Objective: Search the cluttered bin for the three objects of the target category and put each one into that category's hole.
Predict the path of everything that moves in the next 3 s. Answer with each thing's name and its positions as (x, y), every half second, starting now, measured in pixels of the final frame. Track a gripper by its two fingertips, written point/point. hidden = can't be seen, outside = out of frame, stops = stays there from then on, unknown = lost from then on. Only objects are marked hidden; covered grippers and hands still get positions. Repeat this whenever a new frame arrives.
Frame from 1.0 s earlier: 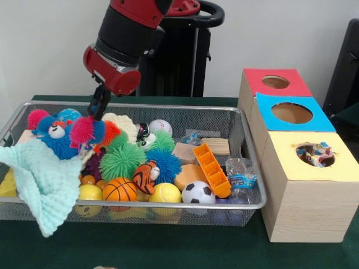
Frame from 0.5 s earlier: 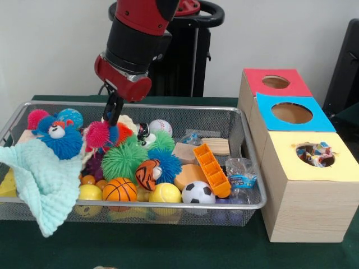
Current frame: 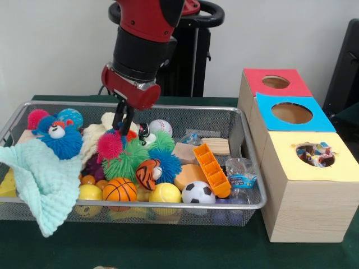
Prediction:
multicolored spiky caterpillar toy: (114, 143) (86, 161) stops
gripper: (120, 131)/(116, 128) (134, 139)/(118, 128) (139, 139)/(122, 129) (138, 130)/(120, 120) (139, 101)/(121, 90) (139, 77)/(120, 67) (139, 75)/(119, 64)

